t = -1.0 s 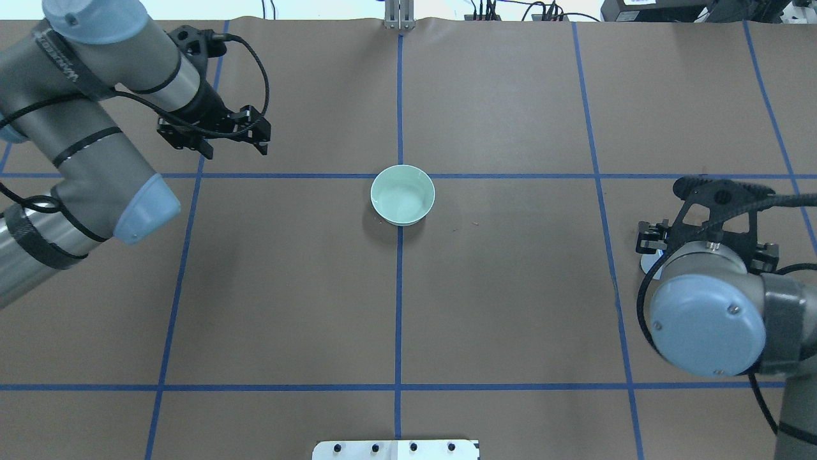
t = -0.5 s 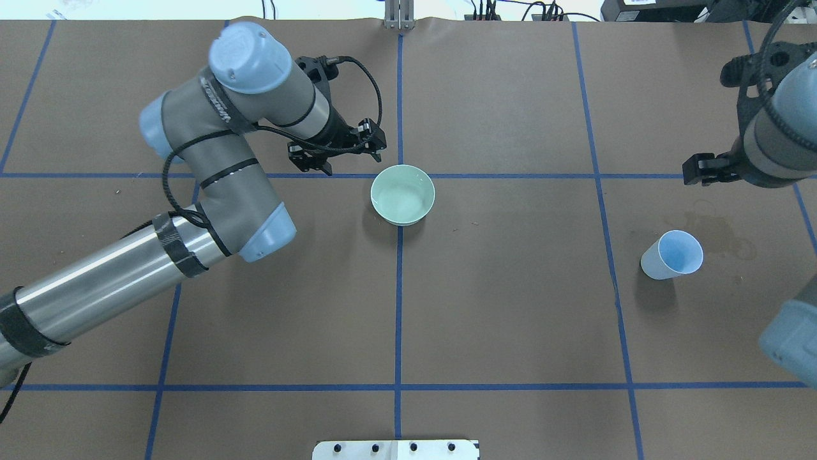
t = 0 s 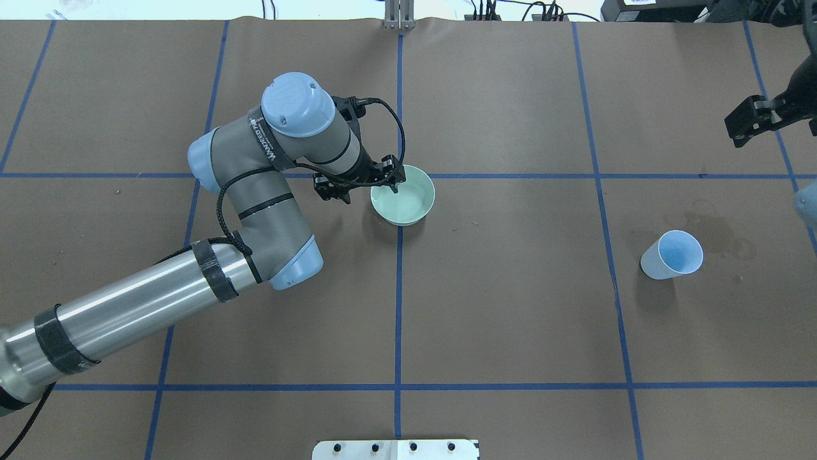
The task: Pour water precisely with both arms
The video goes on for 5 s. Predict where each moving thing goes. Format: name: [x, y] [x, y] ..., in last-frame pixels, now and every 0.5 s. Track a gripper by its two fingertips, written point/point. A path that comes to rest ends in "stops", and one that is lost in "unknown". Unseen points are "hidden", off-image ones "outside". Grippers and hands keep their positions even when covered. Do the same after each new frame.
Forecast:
pale green bowl: [402, 195] [402, 195] [411, 192] [376, 161] [300, 153] [216, 186] [132, 219] [85, 239] [82, 243] stops
robot's left gripper: [349, 196]/[392, 187] [360, 206]/[389, 200] [381, 201]/[382, 200] [366, 170]/[367, 170] [242, 148]/[243, 148] [138, 179]/[139, 179] [79, 219]/[80, 219] [54, 239]/[55, 239] [25, 243]/[58, 249] [20, 217]/[65, 223] outside/[15, 187]
robot's right gripper: [735, 144]/[806, 133] [753, 133]/outside [788, 121]/outside outside outside outside outside outside outside outside outside

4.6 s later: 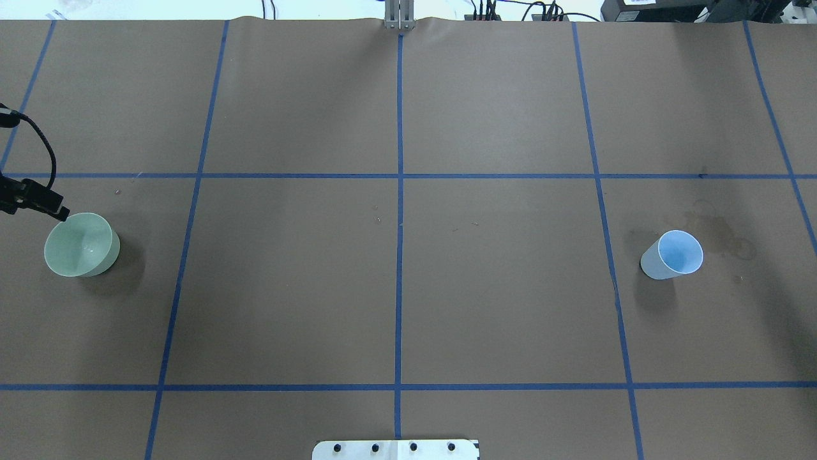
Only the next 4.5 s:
robot's left gripper: [15, 209]/[62, 216] outside outside outside stops

